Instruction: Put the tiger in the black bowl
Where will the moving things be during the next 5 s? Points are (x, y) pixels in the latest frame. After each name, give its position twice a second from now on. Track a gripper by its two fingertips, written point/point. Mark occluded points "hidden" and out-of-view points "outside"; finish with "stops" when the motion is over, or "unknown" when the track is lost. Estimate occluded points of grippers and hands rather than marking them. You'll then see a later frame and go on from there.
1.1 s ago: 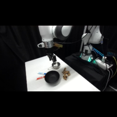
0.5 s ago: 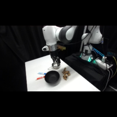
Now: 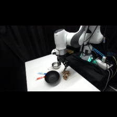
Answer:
brown plush tiger: (66, 74) (66, 74) (66, 74) (65, 74) (64, 72) (62, 68) (57, 67) (54, 70) (51, 74) (52, 77) (52, 77)
gripper: (60, 65)/(66, 68) (63, 68)/(69, 72) (63, 72)/(68, 75) (63, 74)/(65, 76) (64, 72)/(64, 73) (62, 68)/(62, 68) (56, 66)/(57, 67) (51, 69)/(52, 70) (49, 73)/(50, 74) (47, 71)/(51, 76) (46, 66)/(51, 71)

